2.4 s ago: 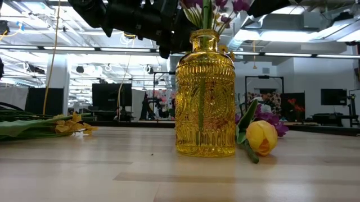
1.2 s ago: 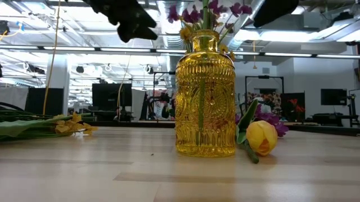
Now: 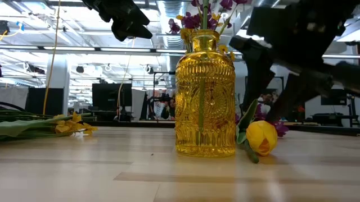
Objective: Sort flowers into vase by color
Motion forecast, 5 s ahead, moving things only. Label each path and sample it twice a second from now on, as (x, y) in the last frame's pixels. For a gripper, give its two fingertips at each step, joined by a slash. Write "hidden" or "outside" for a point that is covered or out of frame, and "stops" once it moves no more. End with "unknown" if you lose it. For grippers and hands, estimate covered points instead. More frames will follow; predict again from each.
yellow tulip: (256, 130) (256, 130) (256, 131) (259, 132) (262, 135) (266, 134) (269, 134) (269, 133) (270, 133) (273, 133) (275, 134)
purple flower bunch: (260, 130) (260, 130) (260, 130) (259, 131) (258, 132) (287, 132) (312, 132) stops
robot's right gripper: (262, 122)/(244, 110) (264, 126)/(246, 115) (256, 125)/(241, 118) (265, 131)/(249, 125) (268, 139)/(252, 132) (267, 137)/(262, 135) (274, 137)/(270, 135) (274, 137)/(270, 135) (279, 139)/(270, 134) (280, 133)/(270, 129) (282, 133)/(277, 131)

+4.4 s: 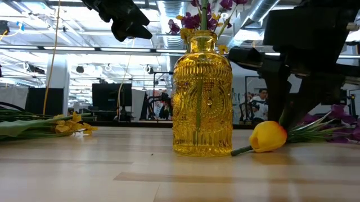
yellow tulip: (272, 133) (275, 134) (274, 134) (286, 111) (293, 57) (295, 22) (290, 14) (273, 11) (255, 9) (233, 7) (210, 7)
robot's right gripper: (280, 133)/(270, 129) (283, 134)/(276, 131) (282, 133)/(279, 132) (288, 107)/(286, 106) (283, 41)/(283, 41) outside outside outside outside outside outside

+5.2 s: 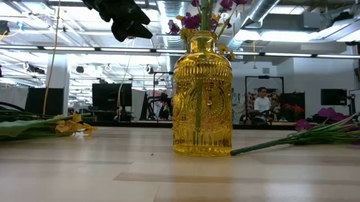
yellow tulip: (211, 8) (210, 13) (208, 17) (207, 19) (208, 24) (208, 31) (207, 39) (206, 49) (206, 54) stops
robot's left gripper: (151, 36)/(149, 24) (151, 36)/(149, 24) (151, 36)/(149, 23) (151, 36)/(149, 23) (151, 35)/(149, 23) (151, 36)/(149, 23) (151, 36)/(149, 23) (151, 34)/(148, 21) (151, 34)/(148, 21) (150, 34)/(148, 21) (133, 24)/(129, 7)

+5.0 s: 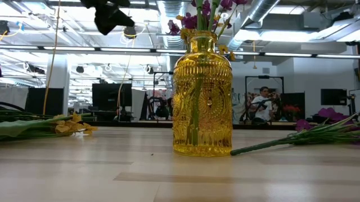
purple flower bunch: (315, 134) (315, 134) (315, 134) (315, 134) (315, 134) (316, 134) (319, 134) (319, 134) (312, 124) (307, 91) (297, 36)
robot's left gripper: (133, 24)/(129, 7) (122, 25)/(116, 7) (121, 25)/(116, 7) (121, 25)/(116, 7) (121, 26)/(114, 9) (118, 35)/(110, 23) (118, 35)/(109, 25) (117, 36)/(109, 25) (117, 36)/(109, 25) (118, 36)/(109, 25) (120, 33)/(111, 22)
robot's right gripper: outside outside outside (325, 44)/(359, 58) (293, 78)/(323, 89) (297, 109)/(334, 116) (288, 136)/(324, 142) (300, 138)/(322, 141) (323, 139)/(326, 140) (316, 92)/(320, 93) (300, 35)/(302, 37)

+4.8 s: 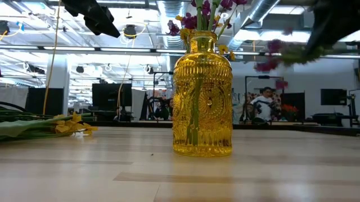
purple flower bunch: (300, 56) (292, 7) (319, 6) (306, 7) (292, 5) (277, 3) (260, 4) (247, 5) (239, 6) (232, 6) (225, 9)
robot's left gripper: (118, 35)/(109, 25) (120, 33)/(112, 22) (129, 22)/(122, 8) (133, 19)/(128, 6) stops
robot's right gripper: (303, 53)/(306, 55) (298, 6)/(299, 9) outside outside outside outside outside outside outside outside (214, 3)/(214, 4)

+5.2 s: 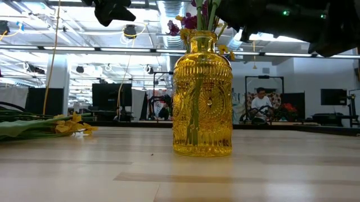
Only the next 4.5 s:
purple flower bunch: (223, 11) (220, 18) (220, 20) (219, 23) (218, 30) (219, 36) (221, 38) (222, 43) (219, 48) (218, 48)
robot's right gripper: (213, 5)/(213, 6) (210, 14)/(210, 16) (210, 14)/(210, 17) (209, 14)/(209, 25) (207, 24)/(208, 33) (212, 27)/(212, 36) (224, 32)/(223, 39) (229, 44)/(229, 51) (239, 44)/(238, 51) (264, 56)/(260, 61)

